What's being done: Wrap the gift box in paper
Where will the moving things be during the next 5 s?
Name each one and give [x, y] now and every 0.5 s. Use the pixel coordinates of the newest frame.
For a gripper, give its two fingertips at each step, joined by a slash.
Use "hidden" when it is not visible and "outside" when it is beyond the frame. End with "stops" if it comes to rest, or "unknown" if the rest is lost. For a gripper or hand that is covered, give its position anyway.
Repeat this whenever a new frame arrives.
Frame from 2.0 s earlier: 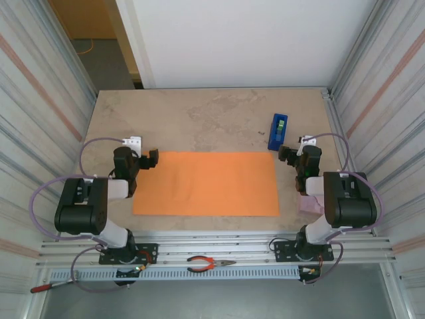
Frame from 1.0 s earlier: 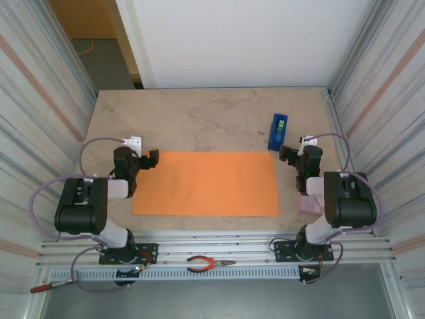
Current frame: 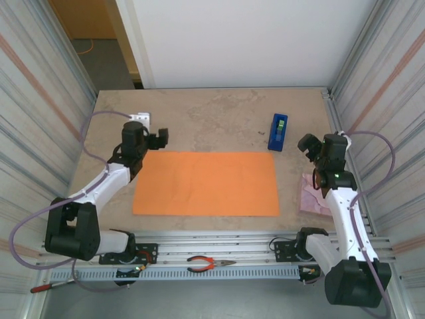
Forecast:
pink marbled gift box: [319, 195] [319, 194] [319, 192] [315, 178] [311, 170] [311, 170] [311, 170] [311, 169] [306, 166] [283, 160] [242, 158]
robot's left gripper: [139, 129]/[162, 130] [170, 127]/[192, 131] [183, 134]/[203, 135] [199, 136]/[218, 139] [238, 141]/[252, 145] [275, 154]/[288, 158] [285, 163]/[298, 165] [290, 167]/[301, 169] [288, 165]/[297, 167] [270, 158]/[280, 159] [223, 160]/[233, 160]
robot's right gripper: [308, 140]/[327, 156] [302, 169]/[318, 188] [298, 167]/[313, 186] [296, 150]/[309, 168] [315, 142]/[326, 162] [327, 164]/[335, 186] [325, 164]/[332, 183] [323, 166]/[328, 180] [321, 165]/[325, 175] [301, 155]/[308, 164] [252, 153]/[261, 159]

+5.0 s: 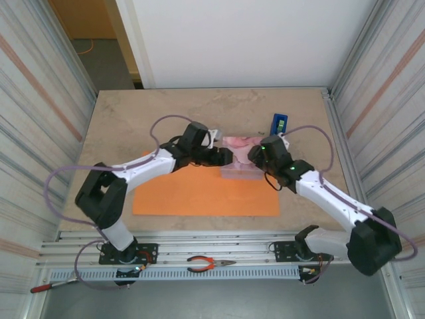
pink marbled gift box: [242, 158] [211, 171] [209, 172] [209, 172] [206, 163] [202, 151] [202, 151] [202, 151] [203, 149] [204, 152] [204, 158]
orange wrapping paper: [206, 183] [206, 183] [206, 183] [206, 183] [203, 174] [200, 161] stops
robot's left gripper: [224, 160]/[234, 160] [191, 172]/[202, 171] [172, 161]/[183, 156] [165, 169]/[176, 162] [163, 161]/[173, 153] [153, 146]/[163, 139] [161, 137]/[171, 130] [179, 150]/[190, 146] [185, 153]/[194, 150] [185, 151]/[194, 149] [183, 162]/[193, 159]
robot's right gripper: [252, 153]/[262, 159] [214, 166]/[230, 173] [228, 154]/[242, 163] [232, 169]/[237, 172] [231, 159]/[235, 161] [224, 147]/[229, 150] [223, 143]/[235, 149] [214, 148]/[227, 154] [214, 150]/[221, 153] [216, 154]/[222, 156] [213, 156]/[224, 160]

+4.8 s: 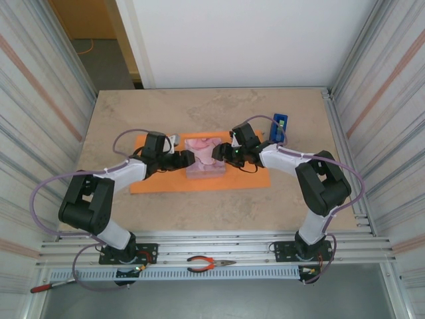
robot's left gripper: [185, 162]/[195, 159] [183, 161]/[192, 158] [186, 154]/[194, 152] [186, 156]/[194, 153] [186, 156]/[194, 153] [181, 153]/[190, 149] [176, 142]/[185, 139] [175, 151]/[186, 148] stops
robot's right gripper: [213, 156]/[224, 160] [214, 156]/[223, 160] [216, 156]/[224, 159] [216, 156]/[223, 159] [216, 155]/[224, 158] [219, 148]/[237, 155] [253, 144]/[271, 155] [262, 166]/[274, 174] [258, 174]/[270, 180] [257, 174]/[269, 180] [247, 168]/[258, 174]

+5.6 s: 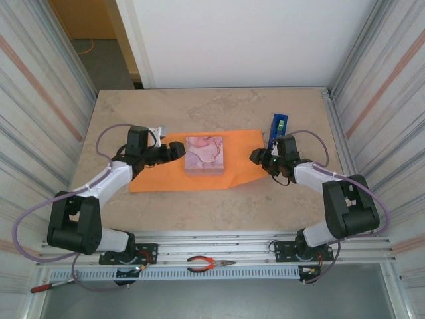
orange wrapping paper: [199, 160] [199, 160] [193, 160] [184, 159] [181, 158] stops
robot's left gripper: [175, 153]/[186, 149] [176, 153]/[186, 150] [176, 150]/[186, 146] [190, 137]/[200, 135] [205, 134]/[216, 132] [210, 139]/[216, 138] [205, 140]/[205, 140] [196, 146]/[197, 146] [190, 147]/[194, 146] [177, 149]/[190, 145] [184, 157]/[198, 154]
robot's right gripper: [251, 157]/[261, 163] [255, 165]/[263, 170] [255, 165]/[255, 165] [229, 154]/[229, 154] [220, 159]/[220, 159] [218, 159]/[218, 159] [219, 150]/[227, 152] [214, 150]/[220, 151] [208, 156]/[209, 156] stops

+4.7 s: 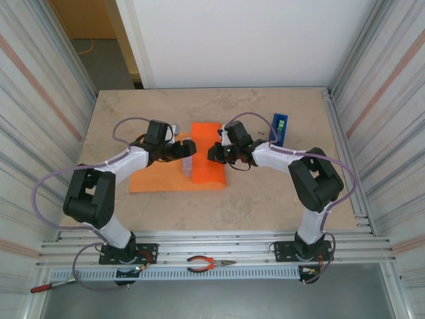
robot's left gripper: [181, 153]/[195, 149] [185, 156]/[198, 154] [189, 155]/[200, 153] [191, 157]/[201, 154] [190, 156]/[198, 153] [191, 157]/[199, 154] [183, 147]/[194, 142] [188, 148]/[200, 144] [190, 153]/[199, 150] stops
robot's right gripper: [207, 156]/[208, 157] [207, 156]/[208, 157] [219, 146]/[223, 147] [223, 149]/[228, 151] [214, 150]/[219, 152] [213, 154]/[217, 155] [214, 155]/[217, 156] [214, 155]/[217, 156] [215, 154]/[217, 155] [214, 139]/[228, 143] [234, 126]/[250, 136]

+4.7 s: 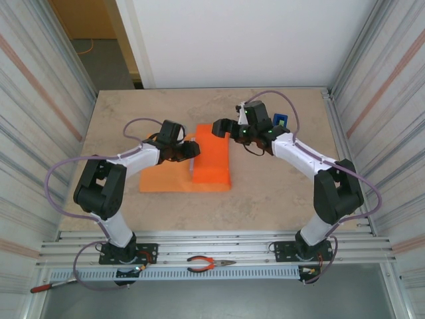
robot's left gripper: [191, 154]/[198, 152] [191, 154]/[197, 152] [191, 154]/[197, 152] [191, 154]/[197, 152] [191, 154]/[197, 152] [191, 154]/[197, 152] [159, 152]/[167, 146] [137, 181]/[147, 171] [145, 180]/[155, 171] [151, 165]/[161, 156] [147, 154]/[154, 147]
robot's right gripper: [214, 129]/[232, 134] [239, 129]/[256, 139] [229, 127]/[235, 133] [218, 137]/[218, 138] [216, 137]/[216, 137] [217, 141]/[217, 141] stops

